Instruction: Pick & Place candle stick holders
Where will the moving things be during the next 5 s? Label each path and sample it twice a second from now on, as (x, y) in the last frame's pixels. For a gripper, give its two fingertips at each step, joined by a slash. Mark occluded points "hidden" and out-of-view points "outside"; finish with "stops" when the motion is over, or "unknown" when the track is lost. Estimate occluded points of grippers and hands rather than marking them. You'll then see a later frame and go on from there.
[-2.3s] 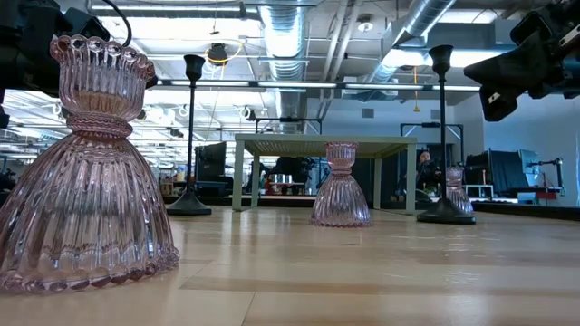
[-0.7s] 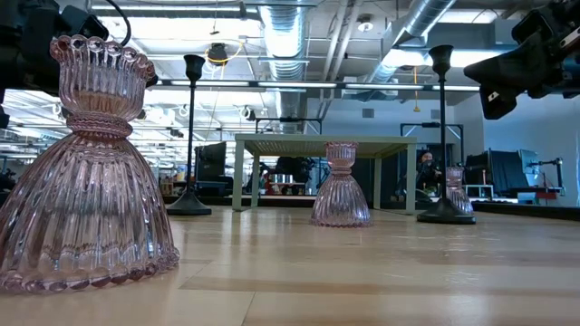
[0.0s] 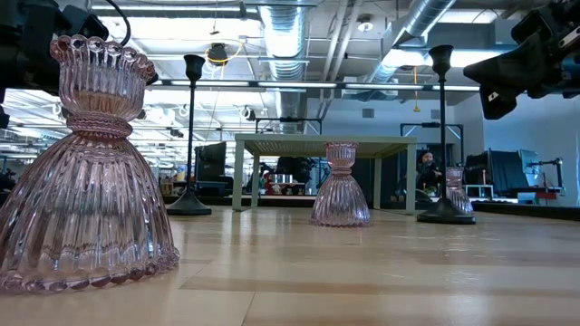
black metal candlestick holder: (190, 135) (190, 135) (190, 135) (190, 135) (190, 135) (190, 135) (190, 135) (190, 135) (191, 135) (196, 136) (221, 110)
robot's left gripper: (162, 88)/(162, 87) (170, 123)/(170, 123) (181, 142)/(180, 139) (189, 152)/(188, 149) (195, 157)/(195, 155) (200, 155)/(200, 153) (202, 154)/(202, 153) (202, 153)/(202, 153) (202, 153)/(202, 152) (210, 147)/(210, 147) (230, 131)/(230, 131)

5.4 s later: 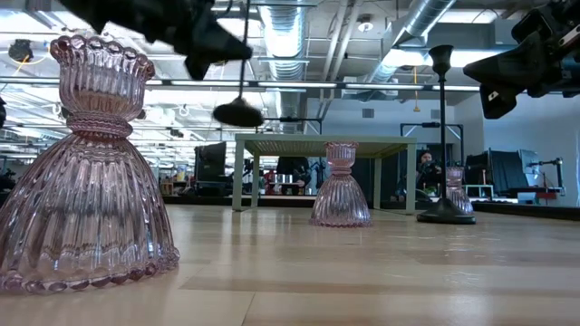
black metal candlestick holder: (243, 54) (266, 65) (290, 76) (314, 87) (314, 93) stops
robot's left gripper: (254, 60)/(254, 59) (288, 55)/(288, 54) (316, 74)/(316, 74) (316, 95)/(316, 95) (315, 99)/(316, 99) (317, 109)/(318, 108) (314, 112)/(317, 110) (313, 112)/(320, 108) (308, 96)/(315, 91) (269, 62)/(275, 56) (230, 58)/(229, 51)

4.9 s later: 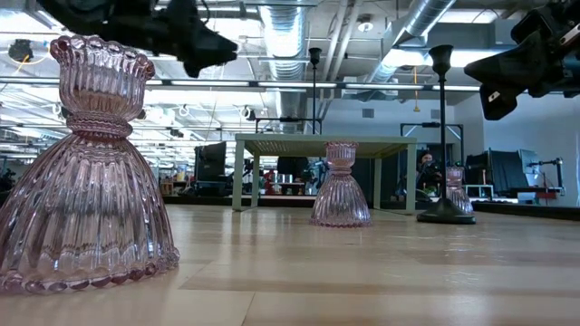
black metal candlestick holder: (444, 135) (444, 135) (444, 135) (444, 135) (444, 135) (444, 135) (444, 135) (444, 134) (445, 133) (437, 118) (418, 82)
robot's left gripper: (235, 60)/(235, 53) (222, 64)/(220, 61) (216, 72)/(216, 72) stops
robot's right gripper: (466, 71)/(466, 71) (466, 71)/(466, 71) (467, 77)/(467, 77) (467, 78)/(467, 78) (468, 79)/(466, 81) (462, 96)/(451, 108) (452, 99)/(446, 109) (444, 95)/(438, 105) (436, 101)/(433, 108) (434, 102)/(433, 102) (424, 46)/(424, 46)

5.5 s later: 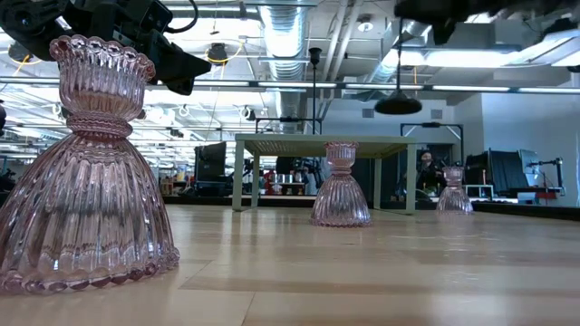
black metal candlestick holder: (399, 45) (374, 65) (355, 89) (353, 99) (354, 100) (356, 100) (358, 95) (361, 90) (361, 93) stops
robot's right gripper: (394, 13)/(394, 13) (369, 45)/(369, 45) (350, 71)/(350, 71) (350, 84)/(350, 84) (351, 85)/(351, 85) (351, 86)/(351, 86) (351, 83)/(351, 83) (355, 77)/(355, 77) (354, 80)/(354, 80) (354, 80)/(355, 82) (355, 70)/(359, 77)

